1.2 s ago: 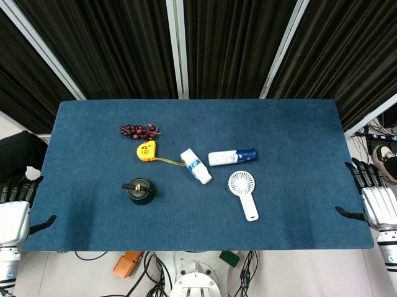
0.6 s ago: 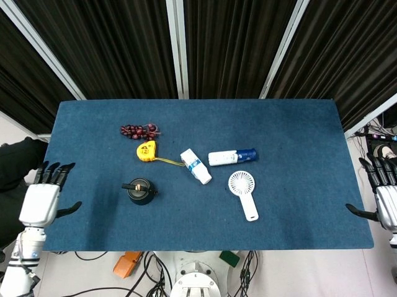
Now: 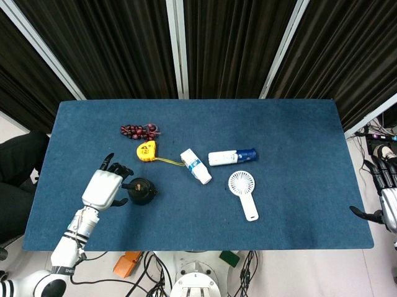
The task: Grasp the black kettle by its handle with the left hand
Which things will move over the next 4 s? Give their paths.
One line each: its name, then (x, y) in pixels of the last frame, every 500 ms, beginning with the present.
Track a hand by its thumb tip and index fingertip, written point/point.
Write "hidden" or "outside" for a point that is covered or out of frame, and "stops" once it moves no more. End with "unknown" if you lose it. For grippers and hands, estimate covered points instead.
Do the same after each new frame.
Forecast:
black kettle: (141, 191) (141, 191) (141, 191) (141, 191) (142, 192) (139, 191) (133, 189) (127, 187) (125, 186)
left robot hand: (127, 200)/(133, 173) (135, 205)/(144, 180) (137, 206)/(143, 185) (141, 209)/(139, 189) (152, 212)/(137, 191) (153, 200)/(136, 188) (149, 188)/(132, 184) (137, 185)/(126, 182) (135, 180)/(124, 181)

